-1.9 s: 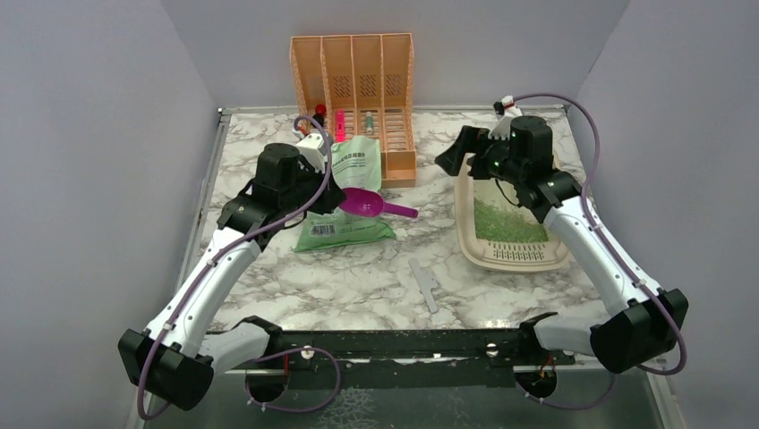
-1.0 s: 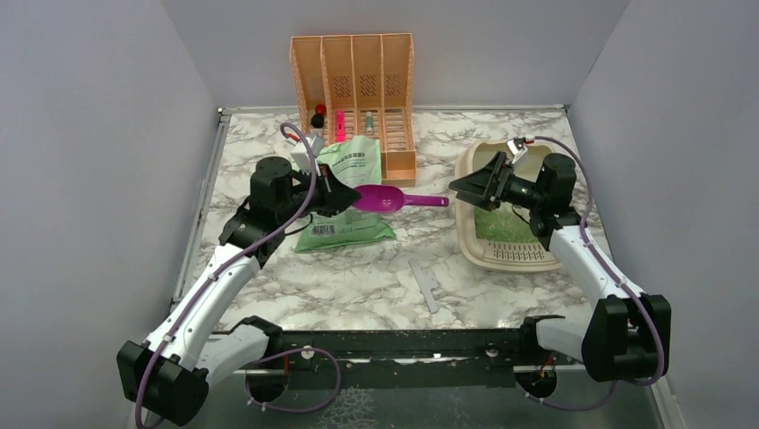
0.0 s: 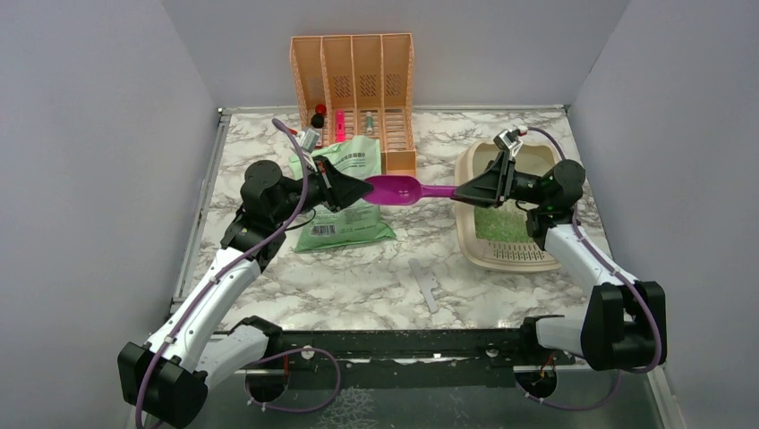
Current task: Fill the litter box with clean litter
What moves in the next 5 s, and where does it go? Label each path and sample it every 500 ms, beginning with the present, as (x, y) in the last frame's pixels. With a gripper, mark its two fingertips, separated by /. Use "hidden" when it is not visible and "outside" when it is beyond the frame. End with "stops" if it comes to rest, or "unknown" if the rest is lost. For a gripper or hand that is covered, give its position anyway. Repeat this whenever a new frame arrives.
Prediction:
magenta scoop: (408, 191) (408, 191) (408, 191) (408, 191) (408, 191) (407, 193) (412, 179) (422, 183) (425, 185) (426, 185) (430, 180)
robot's left gripper: (373, 185)/(373, 185) (373, 186)/(373, 186) (373, 186)/(373, 186) (373, 186)/(373, 186) (373, 186)/(373, 186) (369, 186)/(376, 188) (321, 163)/(353, 169) (305, 141)/(331, 157) (311, 140)/(329, 158) (316, 154)/(325, 163) (326, 164)/(326, 164)
robot's right gripper: (455, 190)/(451, 194) (445, 189)/(441, 193) (442, 191)/(439, 194) (442, 189)/(438, 193) (441, 189)/(439, 191) (441, 188)/(439, 190) (440, 170)/(441, 172) (447, 181)/(451, 183) (449, 181)/(453, 182) stops

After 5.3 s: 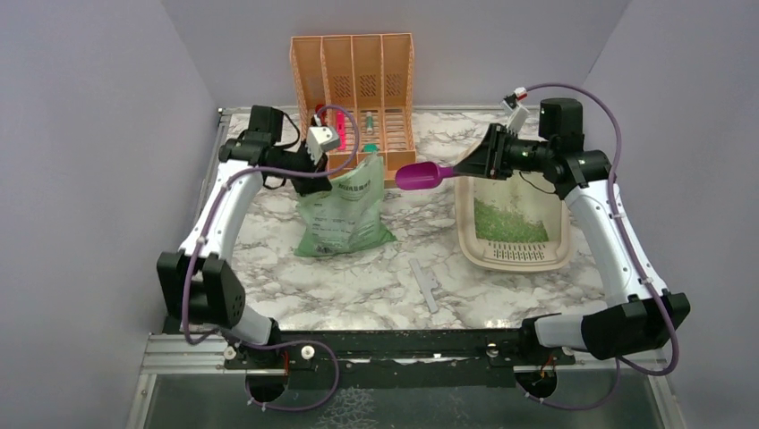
magenta scoop: (433, 174) (430, 176) (414, 199) (405, 199) (393, 205) (383, 213) (379, 217) hidden hidden hidden hidden
green litter bag: (345, 210) (349, 226) (347, 233) stops
robot's left gripper: (332, 186)/(332, 187) (330, 216)/(330, 216) (333, 227)/(333, 228) (333, 228)/(333, 228) (338, 220)/(348, 241) (342, 230)/(343, 230) (341, 227)/(341, 227) stops
robot's right gripper: (455, 169)/(459, 170) (461, 171)/(465, 172) (440, 190)/(445, 190) (426, 185)/(432, 185) (408, 195)/(415, 194) (396, 206)/(403, 204) (387, 203)/(395, 202) (376, 204)/(383, 203) (387, 199)/(394, 197) (373, 206)/(380, 204) (373, 211)/(378, 211)

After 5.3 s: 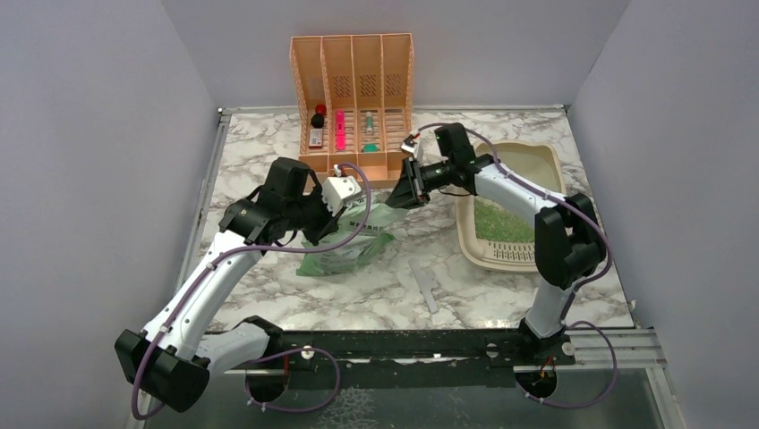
magenta scoop: hidden hidden (412, 209) (417, 208) (427, 204) (438, 204) (432, 209) stops
green litter bag: (350, 236) (350, 237) (350, 239) (352, 238) (356, 237) (365, 235) stops
robot's left gripper: (338, 227)/(339, 229) (345, 229)/(345, 229) (343, 235)/(343, 235) (346, 239)/(346, 239) (353, 232)/(353, 232) (368, 223)/(368, 223) (362, 223)/(363, 224) (362, 221)/(362, 221) (367, 225)/(367, 226) stops
robot's right gripper: (384, 209)/(386, 211) (407, 202)/(408, 205) (429, 198)/(429, 201) (438, 203)/(437, 208) (452, 198)/(451, 203) (461, 199)/(460, 204) (453, 204)/(453, 209) (458, 201)/(457, 206) (458, 205)/(458, 211) stops

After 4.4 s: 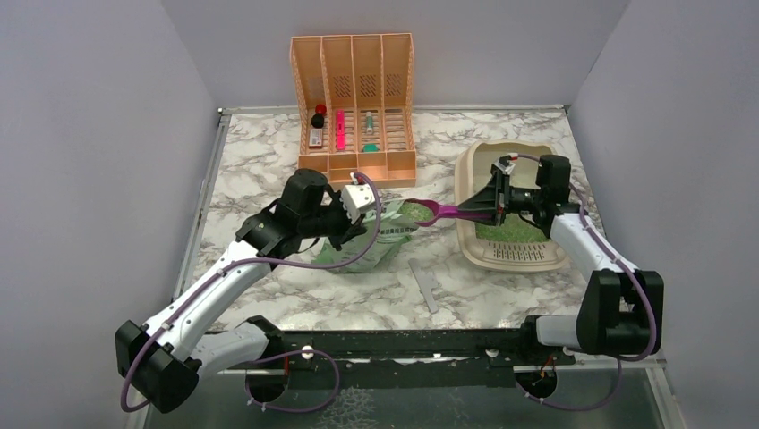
magenta scoop: (436, 211) (436, 212) (439, 208) (444, 204) (452, 199) (467, 189) (497, 178) (521, 167) (528, 170) stops
robot's right gripper: (458, 208)/(458, 213) (461, 210)/(461, 215) (466, 207)/(466, 212) (474, 204)/(473, 209) (483, 201)/(482, 206) (500, 192)/(498, 198) (527, 183)/(524, 189) (548, 176)/(545, 182) (556, 175)/(556, 181) (535, 173)/(537, 179) (541, 173)/(543, 180)

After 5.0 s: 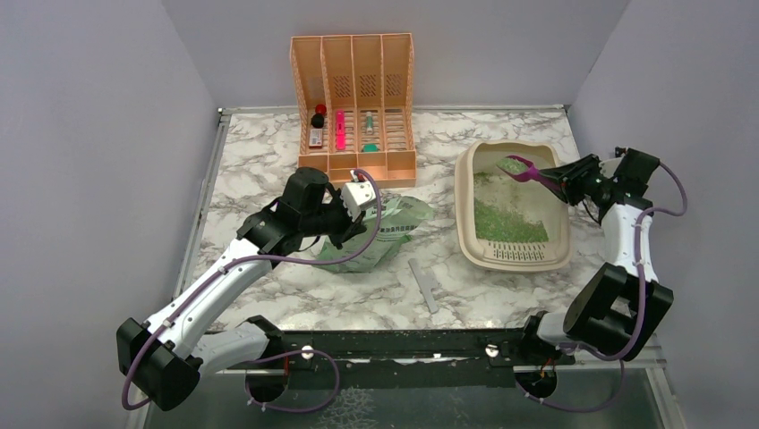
magenta scoop: (528, 172) (546, 174) (553, 184) (549, 195) (540, 194) (534, 188) (534, 193) (549, 210) (560, 201) (550, 181) (526, 173)
robot's right gripper: (541, 173)/(543, 180) (558, 175)/(560, 182) (566, 183)/(568, 191) (556, 202)/(559, 209) (549, 196)/(551, 202) (553, 188)/(556, 194) (540, 191)/(543, 197) (556, 213)/(561, 219) (567, 204)/(573, 210) (555, 180)/(562, 185) (545, 176)/(552, 180)

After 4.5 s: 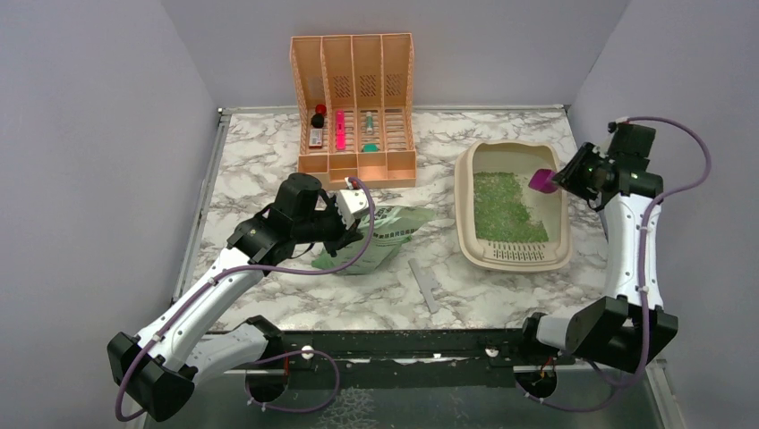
magenta scoop: (550, 181) (526, 173) (502, 165) (478, 167) (460, 186) (454, 202) (446, 210) (434, 209) (425, 207) (425, 204) hidden
robot's right gripper: (555, 180)/(562, 185) (544, 176)/(552, 180) (526, 170)/(531, 173) (505, 168)/(508, 170) (482, 188)/(486, 189) (482, 201)/(486, 203) (473, 208)/(477, 209) (446, 214)/(451, 215) (441, 200)/(446, 201) (441, 186)/(446, 188) (419, 206)/(425, 207)

